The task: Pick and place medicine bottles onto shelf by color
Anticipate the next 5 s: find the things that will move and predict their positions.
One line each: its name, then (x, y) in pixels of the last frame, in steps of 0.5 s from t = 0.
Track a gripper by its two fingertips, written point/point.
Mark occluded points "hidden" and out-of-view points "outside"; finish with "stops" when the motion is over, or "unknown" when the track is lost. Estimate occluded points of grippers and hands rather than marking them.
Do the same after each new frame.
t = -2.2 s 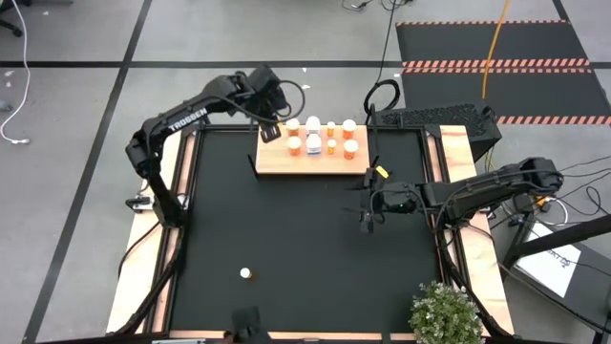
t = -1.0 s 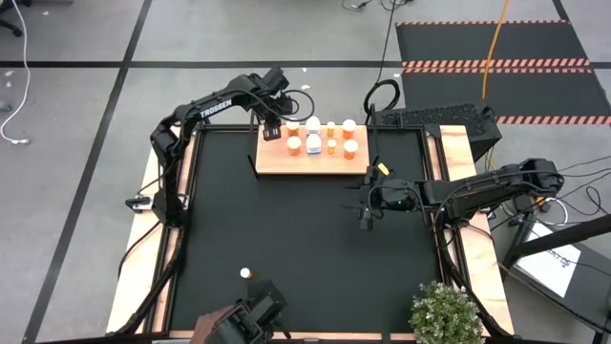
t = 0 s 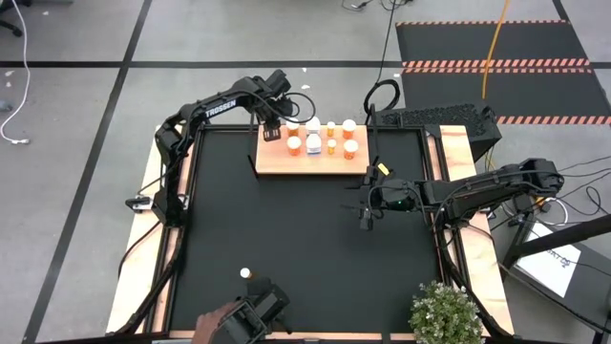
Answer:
left gripper: (275, 130)/(273, 122) (275, 133)/(272, 120) (276, 136)/(271, 118) (277, 136)/(272, 117) (276, 155)/(273, 136) (270, 203)/(272, 182) (245, 261)/(255, 241) (237, 277)/(248, 257) (234, 282)/(244, 262) (239, 282)/(250, 263) (241, 283)/(251, 264)
right gripper: (343, 187)/(340, 206) (343, 187)/(340, 206) (343, 187)/(340, 206) (343, 187)/(340, 206) (343, 187)/(340, 206) (344, 192)/(342, 209) (342, 201)/(341, 219) (341, 206)/(340, 225) stops

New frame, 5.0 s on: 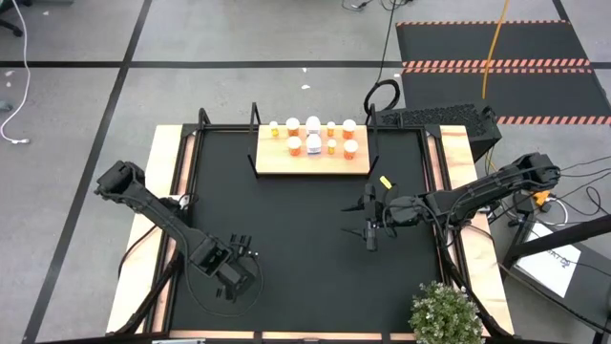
left gripper: (241, 283)/(251, 264) (242, 283)/(252, 265) (242, 281)/(251, 267) (243, 278)/(249, 269) (243, 278)/(249, 269) (249, 275)/(255, 266) (260, 255)/(265, 246) (275, 204)/(278, 196) (277, 174)/(277, 165) (275, 155)/(274, 146) (273, 140)/(271, 132)

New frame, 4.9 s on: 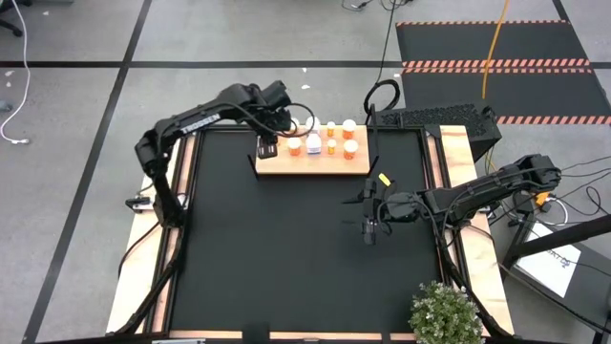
left gripper: (273, 140)/(271, 131) (274, 143)/(273, 135) (276, 147)/(274, 140) (276, 148)/(274, 140) (276, 149)/(274, 139) (277, 153)/(273, 135) (275, 147)/(271, 128) (283, 159)/(281, 146) (273, 164)/(272, 162) (268, 179)/(268, 177) (266, 188)/(266, 186)
right gripper: (341, 203)/(341, 222) (341, 203)/(341, 222) (342, 203)/(342, 222) (342, 203)/(342, 222) (342, 203)/(342, 222) (342, 203)/(342, 222) (342, 203)/(343, 222) (353, 197)/(353, 214) (367, 198)/(367, 200) stops

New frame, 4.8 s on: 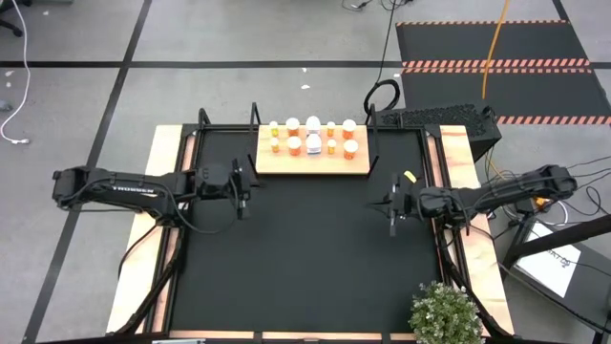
left gripper: (266, 186)/(266, 184) (265, 190)/(265, 188) (256, 192)/(256, 190) (251, 195)/(251, 193) (251, 197)/(251, 195) (248, 200)/(248, 198) (240, 205)/(240, 204) (239, 208)/(239, 206) stops
right gripper: (364, 204)/(364, 205) (369, 201)/(369, 203) (372, 201)/(372, 203) (374, 201)/(374, 203) (379, 203)/(379, 205) stops

